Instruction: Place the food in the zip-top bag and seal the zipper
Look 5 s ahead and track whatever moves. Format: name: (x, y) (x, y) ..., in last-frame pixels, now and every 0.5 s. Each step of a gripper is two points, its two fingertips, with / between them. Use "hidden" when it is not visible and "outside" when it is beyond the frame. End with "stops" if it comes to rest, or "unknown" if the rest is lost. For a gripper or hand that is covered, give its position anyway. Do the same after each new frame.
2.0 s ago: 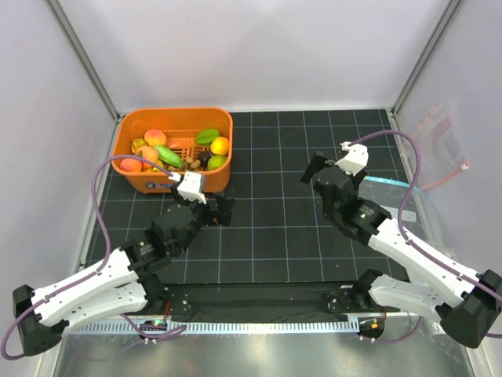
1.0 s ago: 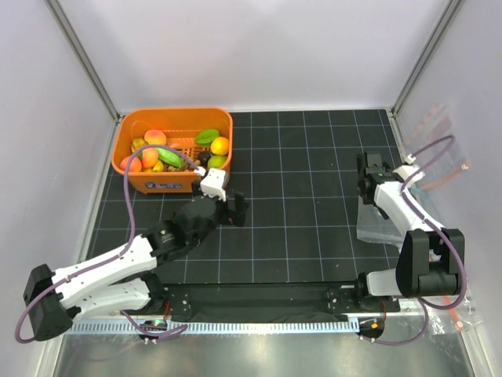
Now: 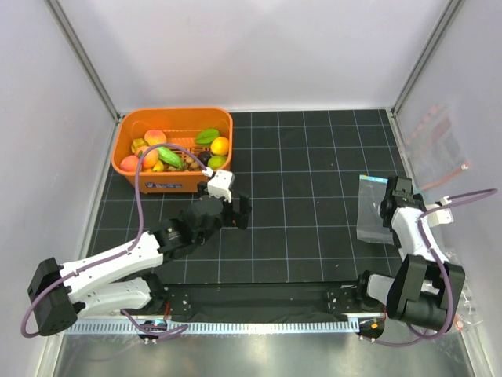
clear zip-top bag with blue zipper: (391, 214) (361, 200) (326, 184) (287, 191) (275, 196) (275, 196) (275, 196) (293, 194) stops
robot's left gripper: (223, 198)/(250, 206) (222, 198)/(249, 207) (220, 196)/(248, 205) (204, 191)/(233, 197) (205, 193)/(235, 198) (206, 193)/(235, 199) (208, 195)/(237, 202) (209, 196)/(237, 202) (206, 195)/(235, 201) (184, 192)/(214, 192) (183, 193)/(213, 192)
robot's right gripper: (400, 217)/(406, 244) (399, 231)/(399, 231) (352, 181)/(352, 181) (310, 175)/(319, 179) (311, 178)/(329, 184) (303, 190)/(323, 196) (311, 195)/(313, 196) (328, 180)/(340, 186) (306, 182)/(326, 186) (259, 182)/(278, 184) (262, 183)/(274, 184)

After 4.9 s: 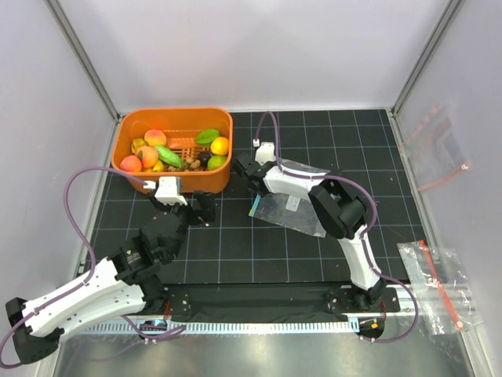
clear zip-top bag with blue zipper: (295, 196) (299, 199) (296, 203) (285, 203) (275, 204) (269, 206) (261, 207) (262, 215) (271, 205) (271, 198) (269, 202)
robot's left gripper: (183, 193)/(213, 192) (189, 194)/(219, 195) (205, 197)/(233, 200) (220, 203)/(246, 206) (229, 198)/(252, 201) (230, 200)/(248, 202) (240, 203)/(240, 203) (244, 205)/(244, 205) (241, 202)/(242, 202) (237, 204)/(238, 204) (236, 201)/(236, 201)
robot's right gripper: (259, 183)/(275, 184) (271, 187)/(271, 187) (271, 193)/(271, 193) (266, 196)/(266, 196) (255, 202)/(255, 202) (251, 203)/(251, 203) (255, 202)/(255, 202) (252, 206)/(259, 203) (272, 187)/(272, 187) (294, 182)/(299, 181) (287, 186)/(295, 184)

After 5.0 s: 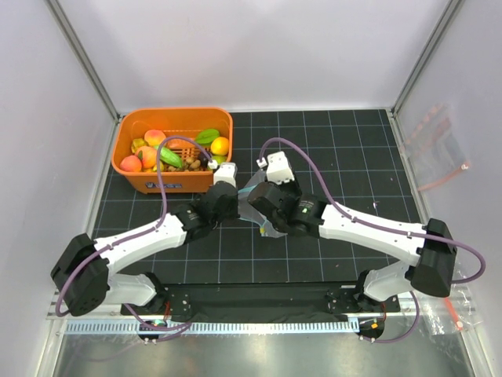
robot's left gripper: (236, 202)/(236, 202) (229, 200)/(230, 200) (227, 199)/(228, 199) (239, 204)/(239, 204) (231, 200)/(249, 203) (207, 183)/(235, 185) (186, 145)/(214, 138) (189, 156)/(215, 156) (188, 170)/(209, 168) (197, 160)/(201, 159) (190, 143)/(195, 141)
robot's right gripper: (286, 187)/(294, 185) (278, 195)/(287, 192) (284, 194)/(285, 194) (288, 183)/(288, 183) (297, 188)/(297, 188) (294, 186)/(294, 186) (291, 189)/(291, 189) stops

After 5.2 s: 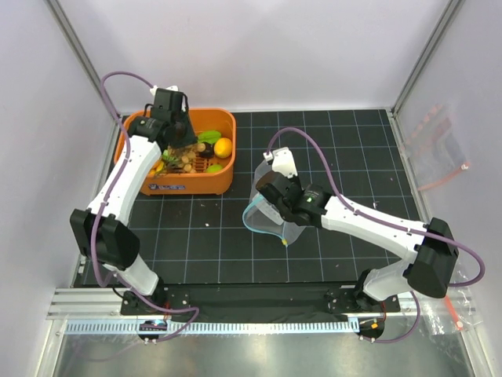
clear zip-top bag with blue zipper: (275, 204) (273, 204) (268, 210) (264, 216) (258, 219) (255, 215) (262, 213) (264, 208) (286, 200) (289, 199) (294, 195)
bunch of tan longans: (184, 157) (201, 160) (238, 190) (256, 210) (267, 213) (275, 220) (272, 215) (267, 206) (278, 209) (281, 212) (283, 209)
robot's left gripper: (190, 142)/(195, 140) (207, 139)/(212, 137) (247, 174)/(251, 174) (258, 193)/(261, 196) (269, 202)/(269, 205) (281, 210)/(281, 213) (277, 203)/(279, 206) (271, 191)/(274, 193) (276, 199)/(287, 208) (269, 199)/(285, 212) (249, 186)/(269, 193)
robot's right gripper: (288, 190)/(288, 190) (285, 190)/(285, 190) (276, 196)/(276, 196) (267, 201)/(267, 201) (261, 206)/(261, 206) (265, 199)/(265, 199) (276, 195)/(276, 195) (281, 195)/(281, 195) (291, 190)/(291, 190) (293, 188)/(293, 188) (297, 186)/(297, 186)

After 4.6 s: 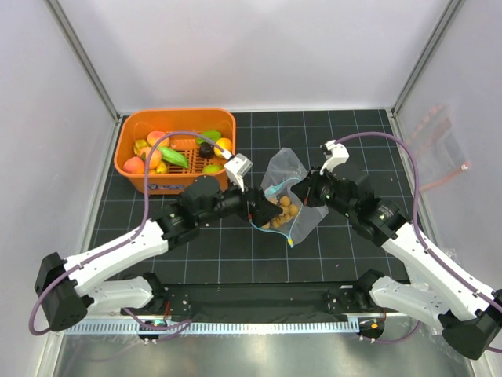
clear zip-top bag with blue zipper: (289, 199) (295, 195) (305, 192) (311, 192) (300, 194) (289, 189) (303, 185) (312, 184) (307, 189) (301, 194) (299, 192)
bunch of tan longans: (281, 212) (284, 209) (293, 205) (295, 203) (293, 204) (290, 197) (305, 193) (318, 188) (311, 191) (304, 196) (300, 194)
robot's left gripper: (264, 195)/(282, 208) (252, 189)/(271, 196) (251, 193)/(269, 199) (261, 202)/(275, 206) (280, 209)/(280, 209) (265, 190)/(265, 190) (276, 191)/(276, 191) (259, 174)/(259, 174) (268, 195)/(268, 195) (267, 193)/(267, 193) (245, 188)/(260, 188)
robot's right gripper: (293, 188)/(293, 188) (301, 184)/(301, 184) (315, 180)/(315, 180) (317, 180)/(317, 180) (311, 183)/(311, 183) (322, 179)/(322, 179) (317, 150)/(317, 150) (327, 161)/(327, 161) (309, 170)/(314, 170) (302, 174)/(312, 174) (314, 172)/(314, 172)

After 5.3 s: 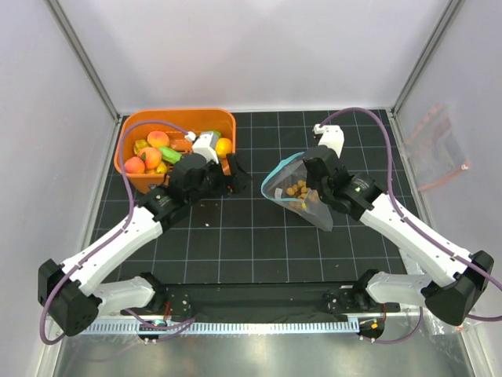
bunch of tan longans: (300, 192) (300, 192) (300, 192) (300, 192) (300, 192) (299, 192) (299, 193) (303, 194) (312, 197) (299, 197) (304, 197)
round green fruit: hidden (211, 170) hidden hidden (207, 169) (226, 165) (249, 163) (272, 166) (290, 168) (296, 171) (303, 178)
robot's left gripper: (227, 176)/(250, 176) (207, 145)/(236, 139) (192, 158)/(219, 156) (202, 177)/(225, 175) (201, 174)/(221, 172) (192, 147)/(214, 142) (221, 155)/(241, 150) (268, 177)/(290, 179) (279, 177)/(301, 180) (284, 179)/(307, 183) (289, 185)/(311, 190)

